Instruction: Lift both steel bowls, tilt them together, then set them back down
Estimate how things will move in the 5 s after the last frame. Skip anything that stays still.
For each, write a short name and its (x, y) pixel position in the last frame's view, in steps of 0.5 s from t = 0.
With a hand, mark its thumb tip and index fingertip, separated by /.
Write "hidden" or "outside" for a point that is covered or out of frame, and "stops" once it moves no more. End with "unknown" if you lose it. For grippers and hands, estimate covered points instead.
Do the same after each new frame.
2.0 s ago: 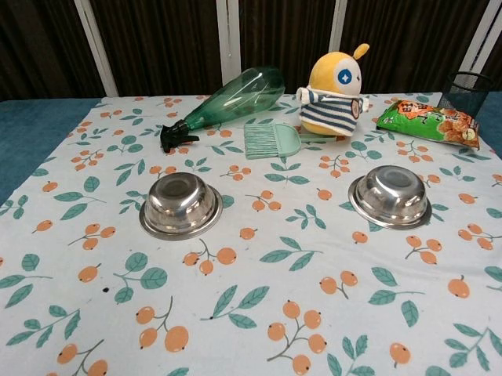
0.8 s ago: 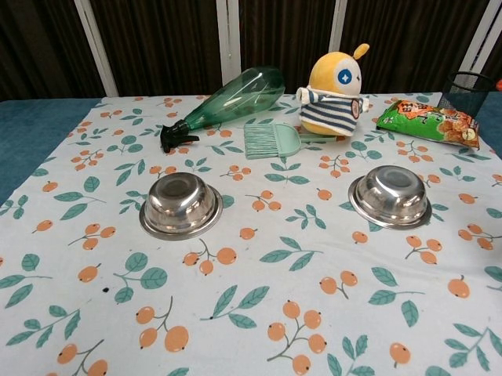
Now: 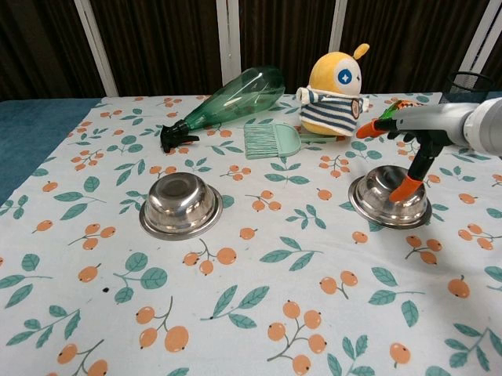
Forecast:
steel bowl: (390, 197) (390, 197) (390, 197) (392, 197) (397, 180) (414, 149) (442, 117) (474, 97) (494, 95) (500, 97) (500, 99)
left robot hand: outside outside outside outside outside outside outside (31, 189)/(73, 108) (124, 209)/(162, 139) (168, 220)/(201, 155) (180, 229)/(212, 175)
right robot hand: (391, 199)/(358, 136) (398, 216)/(362, 155) (386, 219)/(358, 161) (385, 223)/(354, 174) (387, 204)/(358, 160) (403, 174)/(372, 125) (432, 142)/(400, 90) (466, 122)/(433, 71) (487, 122)/(454, 71) (500, 123)/(469, 73) (500, 125)/(471, 76)

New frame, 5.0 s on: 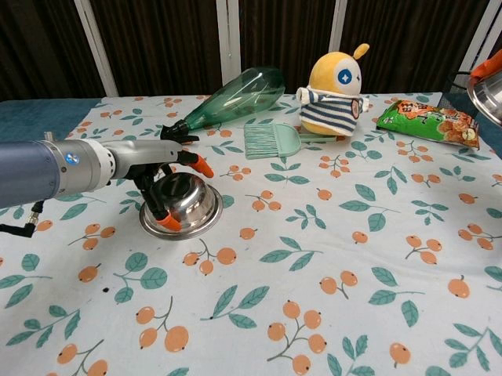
steel bowl: (181, 206) (177, 211) (172, 192) (169, 88) (151, 42) (177, 33) (206, 41) (234, 44) (253, 48) (274, 52) (249, 47)
steel bowl: (500, 99) (500, 102) (500, 95) (482, 72) (426, 34) (377, 27) (358, 26) (350, 32) (335, 41) (333, 42) (345, 41)
left robot hand: (180, 229)/(212, 175) (177, 232)/(206, 187) (175, 210)/(198, 165) (175, 90)/(176, 45) (154, 23)/(147, 0) (179, 6)/(173, 0) (209, 17)/(201, 0) (239, 23)/(228, 7) (258, 29)/(246, 11) (280, 38)/(265, 16) (256, 28)/(241, 9)
right robot hand: (500, 125)/(471, 76) (500, 128)/(478, 77) (500, 120)/(475, 69) (470, 92)/(444, 43) (406, 30)/(395, 0) (357, 1)/(344, 2) (339, 0)/(326, 2) (328, 2)/(317, 8) (311, 8)/(302, 14) (308, 6)/(301, 14) (322, 4)/(311, 13)

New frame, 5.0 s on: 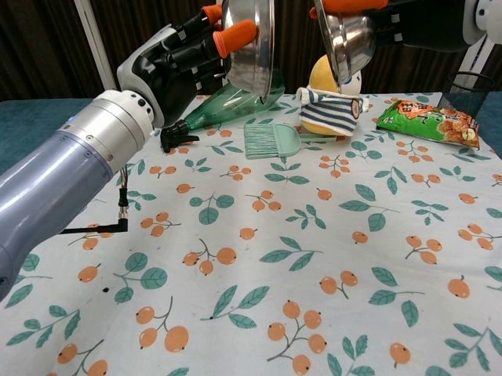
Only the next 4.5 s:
steel bowl: (249, 47) (271, 49) (272, 49) (267, 48) (240, 63) (182, 120) (182, 167) (199, 182) (196, 185) (201, 194)
steel bowl: (345, 41) (315, 48) (329, 49) (346, 44) (391, 62) (410, 119) (408, 153) (408, 169) (406, 179) (408, 191)
left robot hand: (256, 28)/(241, 9) (282, 32)/(264, 10) (281, 33)/(264, 9) (276, 35)/(258, 3) (246, 65)/(244, 15) (190, 128)/(196, 80) (192, 173)/(195, 135) (208, 190)/(210, 149) (198, 183)/(202, 138) (180, 163)/(189, 112)
right robot hand: (322, 4)/(311, 13) (296, 6)/(290, 14) (316, 7)/(309, 13) (337, 2)/(330, 4) (381, 52)/(361, 24) (405, 138)/(370, 89) (407, 180)/(369, 131) (406, 194)/(370, 146) (408, 191)/(375, 137) (424, 172)/(393, 105)

